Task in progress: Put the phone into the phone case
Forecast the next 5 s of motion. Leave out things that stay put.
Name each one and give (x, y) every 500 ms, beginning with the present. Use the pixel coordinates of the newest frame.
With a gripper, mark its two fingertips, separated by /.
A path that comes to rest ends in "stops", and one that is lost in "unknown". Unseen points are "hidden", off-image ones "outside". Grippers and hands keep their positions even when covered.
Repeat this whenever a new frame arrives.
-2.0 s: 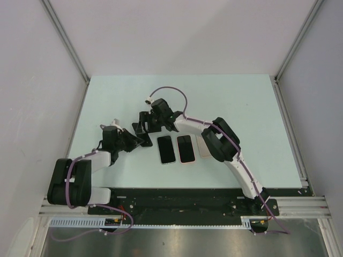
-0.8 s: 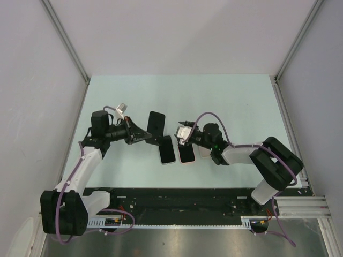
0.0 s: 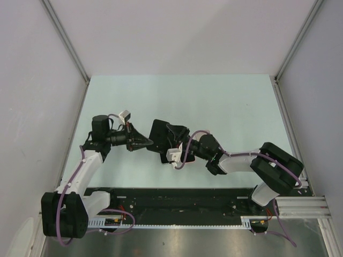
black phone: (159, 137) (156, 139) (163, 135) (199, 118) (208, 126) (207, 138) (207, 141) stops
robot's left gripper: (153, 143)/(153, 143) (152, 145)/(153, 139) (147, 125)/(152, 117) (148, 122)/(158, 118) (176, 133)/(183, 131) (190, 134)/(191, 133) (196, 135)/(196, 135) (197, 136)/(197, 136) (195, 136)/(195, 136) (199, 138)/(199, 138) (198, 134)/(198, 134)
robot's right gripper: (165, 131)/(166, 125) (162, 132)/(162, 132) (167, 133)/(167, 133) (203, 118)/(203, 118) (211, 144)/(211, 144) (209, 144)/(209, 144) (210, 148)/(211, 148) (211, 148)/(214, 148) (211, 147)/(214, 147) (211, 148)/(215, 149) (212, 148)/(218, 149)

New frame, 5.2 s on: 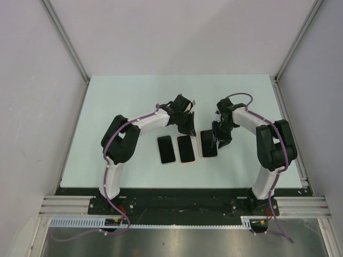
robot's left gripper: (196, 135)/(196, 135) (196, 137)/(196, 137) (198, 138)/(198, 138) (199, 139)/(199, 139) (199, 142)/(199, 142) (198, 148)/(198, 148) (200, 152)/(200, 152) (201, 147)/(202, 147) (201, 149)/(201, 149) (203, 152)/(203, 152) (201, 151)/(205, 151)
robot's right gripper: (213, 146)/(219, 147) (224, 136)/(224, 137) (220, 138)/(221, 138) (216, 137)/(216, 137) (225, 140)/(226, 140) (221, 150)/(222, 150) (219, 150)/(220, 150) (230, 144)/(231, 144) (223, 151)/(224, 151) (217, 152)/(218, 152) (220, 144)/(225, 145)

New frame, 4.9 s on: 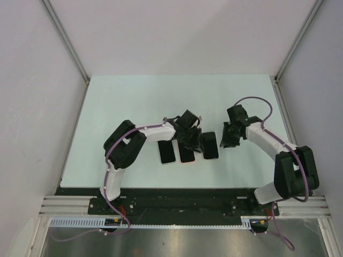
black phone: (210, 145) (210, 145) (210, 145) (210, 145) (209, 145) (208, 144) (208, 144) (209, 145) (210, 144) (207, 129) (204, 125)
pale pink phone case: (210, 146) (210, 146) (210, 146) (210, 146) (209, 145) (208, 145) (208, 145) (209, 145) (210, 145) (207, 130) (204, 125)
robot's left gripper: (201, 152)/(204, 152) (200, 142)/(205, 141) (200, 142)/(205, 141) (202, 143)/(204, 142) (202, 143)/(203, 142) (202, 143)/(203, 142) (203, 143)/(204, 142) (204, 143)/(205, 143) (202, 144)/(206, 143) (196, 123)/(204, 122) (202, 131)/(205, 130)
robot's right gripper: (221, 146)/(223, 146) (215, 137)/(224, 141) (212, 139)/(221, 143) (208, 142)/(217, 146) (209, 136)/(214, 142) (209, 137)/(213, 141) (212, 140)/(212, 140) (211, 140)/(214, 143) (214, 143)/(214, 143) (211, 124)/(211, 124) (208, 121)/(208, 122)

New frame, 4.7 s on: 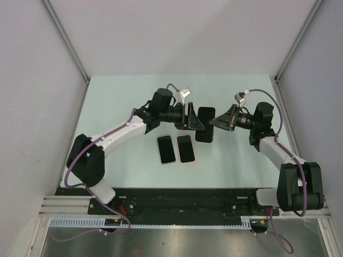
black phone: (205, 125) (203, 126) (200, 124) (199, 122) (197, 120) (196, 125) (196, 131) (196, 137) (196, 135) (196, 133) (201, 135)
pale pink phone case: (205, 125) (203, 126) (200, 124) (199, 122) (197, 120) (196, 126) (196, 132) (196, 138) (196, 135) (196, 133) (201, 135)
robot's left gripper: (197, 128)/(204, 128) (204, 131)/(204, 131) (198, 124)/(198, 123) (198, 122)/(198, 122) (197, 122)/(198, 122) (195, 135)/(196, 135) (196, 143)/(196, 143) (194, 144)/(195, 144) (195, 143)/(196, 143) (195, 139)/(195, 139) (177, 134)/(189, 133)
robot's right gripper: (209, 122)/(210, 122) (207, 122)/(207, 124) (204, 132)/(205, 135) (205, 130)/(205, 132) (205, 130)/(205, 131) (205, 124)/(207, 126) (202, 121)/(204, 123) (203, 122)/(203, 122) (199, 128)/(202, 129) (199, 127)/(199, 127) (206, 122)/(206, 123)

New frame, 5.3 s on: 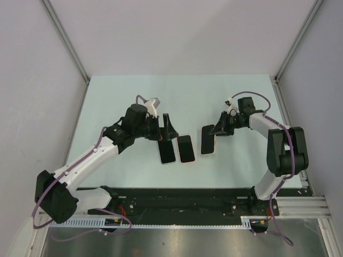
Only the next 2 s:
black phone: (208, 140) (208, 147) stops
pale pink phone case: (208, 140) (208, 147) stops
robot's left gripper: (163, 134)/(178, 134) (155, 140)/(170, 141) (152, 135)/(168, 136) (143, 122)/(159, 125) (141, 120)/(157, 123)
robot's right gripper: (211, 134)/(211, 134) (209, 141)/(212, 142) (215, 131)/(229, 135) (225, 120)/(241, 124) (228, 124)/(244, 127)

